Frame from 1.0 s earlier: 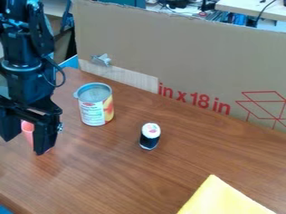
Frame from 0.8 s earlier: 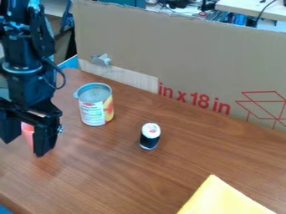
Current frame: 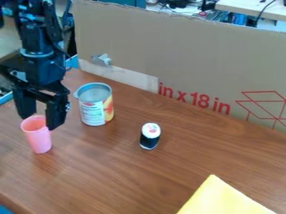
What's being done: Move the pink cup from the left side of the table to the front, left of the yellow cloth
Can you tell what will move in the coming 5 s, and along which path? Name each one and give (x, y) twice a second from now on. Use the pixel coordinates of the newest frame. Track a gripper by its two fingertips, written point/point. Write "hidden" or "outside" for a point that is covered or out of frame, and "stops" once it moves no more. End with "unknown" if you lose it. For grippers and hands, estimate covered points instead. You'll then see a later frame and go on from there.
pink cup: (37, 134) (37, 134) (38, 132) (33, 135) (24, 138) (75, 141) (114, 189) (109, 212) (104, 212) (97, 212) (95, 212)
black robot gripper: (27, 118)/(53, 129) (32, 126)/(57, 136) (40, 133)/(64, 144) (35, 138)/(52, 146) (28, 142)/(34, 145) (78, 151)/(83, 155) (114, 205)/(119, 210) (110, 212)/(117, 212) (98, 212)/(115, 212) (80, 191)/(104, 212) (34, 126)/(67, 141)

